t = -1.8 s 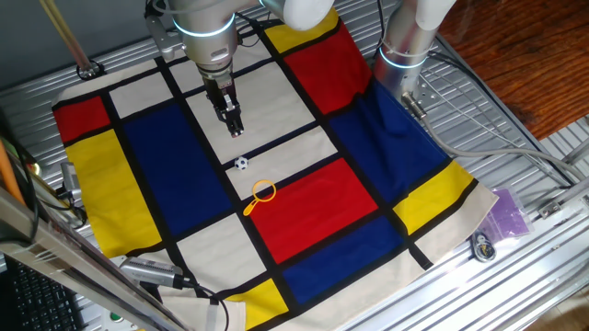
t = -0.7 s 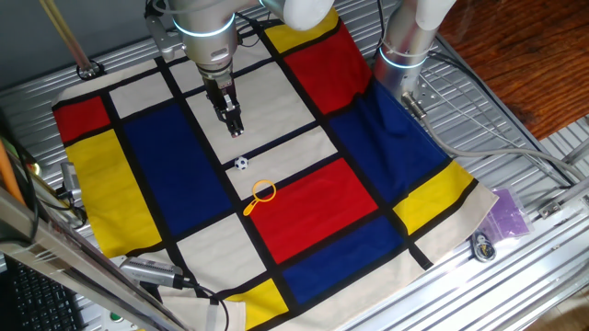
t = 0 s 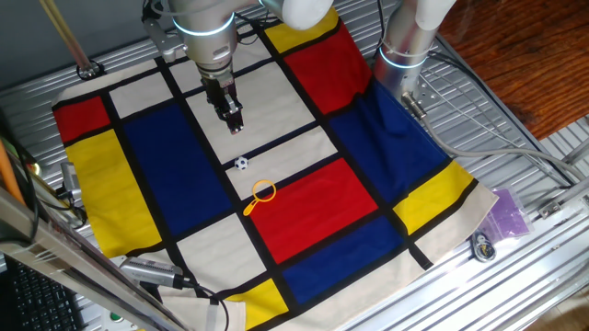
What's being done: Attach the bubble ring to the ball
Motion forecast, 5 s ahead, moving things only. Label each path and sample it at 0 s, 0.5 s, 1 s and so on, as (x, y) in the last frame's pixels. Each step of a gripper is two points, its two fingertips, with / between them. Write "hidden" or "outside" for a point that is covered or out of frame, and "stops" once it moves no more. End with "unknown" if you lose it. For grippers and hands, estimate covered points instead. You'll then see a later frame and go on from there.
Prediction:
gripper: (236, 131)/(219, 109) (232, 126)/(223, 118) (229, 130)/(229, 130) (226, 153)/(226, 153) (230, 168)/(230, 168) (231, 175)/(231, 175) (229, 179)/(229, 179) (229, 179)/(229, 179) (229, 179)/(229, 179) (229, 179)/(229, 179) (234, 189)/(234, 189)

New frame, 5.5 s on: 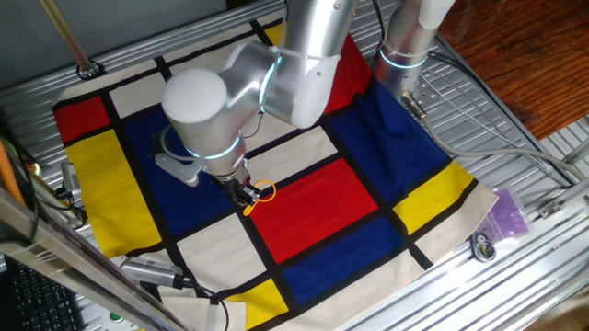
yellow bubble ring: (260, 197) (260, 197) (260, 197) (260, 197) (260, 197) (260, 197) (257, 194) (248, 182) (243, 172) stops
gripper: (243, 202)/(243, 202) (252, 204)/(246, 201) (253, 207)/(247, 203) (253, 208)/(247, 204) (254, 208)/(248, 204) (254, 206)/(250, 204) (251, 204)/(248, 202) (240, 193)/(236, 191) (238, 180)/(234, 178) stops

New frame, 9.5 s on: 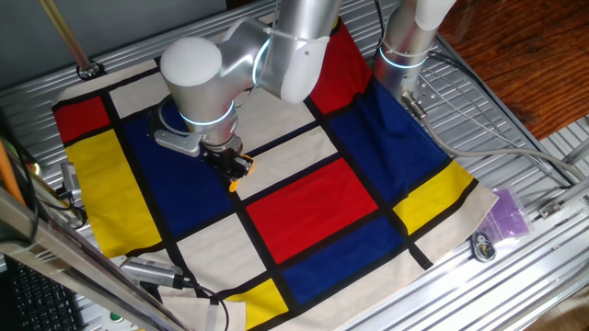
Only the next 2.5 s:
gripper: (237, 180)/(230, 177) (239, 195)/(239, 195) (258, 230)/(258, 230) (276, 245)/(276, 245) (281, 225)/(281, 225) (287, 205)/(287, 205)

